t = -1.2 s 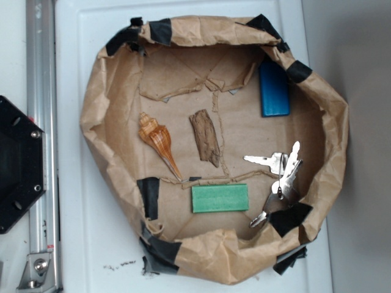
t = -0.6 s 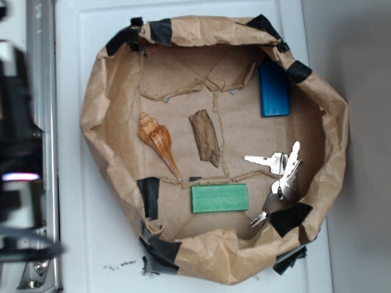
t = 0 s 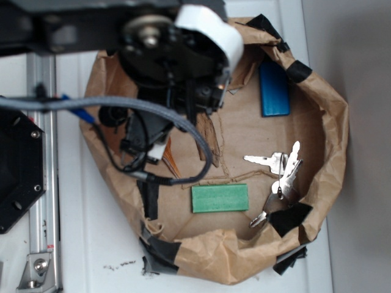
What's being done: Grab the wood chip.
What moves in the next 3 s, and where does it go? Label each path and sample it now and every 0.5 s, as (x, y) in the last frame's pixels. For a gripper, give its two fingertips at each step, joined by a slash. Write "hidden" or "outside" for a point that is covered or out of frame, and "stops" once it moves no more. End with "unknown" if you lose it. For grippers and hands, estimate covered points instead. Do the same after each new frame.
brown wood chip: (205, 138) (205, 138) hidden hidden hidden hidden (231, 127)
orange spiral seashell: (158, 141) (158, 141) (157, 140) (156, 140) (154, 135) (158, 128) (175, 136)
black robot gripper: (159, 153)/(211, 110) (182, 148)/(223, 123) (186, 149)/(221, 128) (191, 150)/(219, 133) (193, 146)/(210, 134) (194, 143)/(211, 128) (214, 137)/(233, 118)

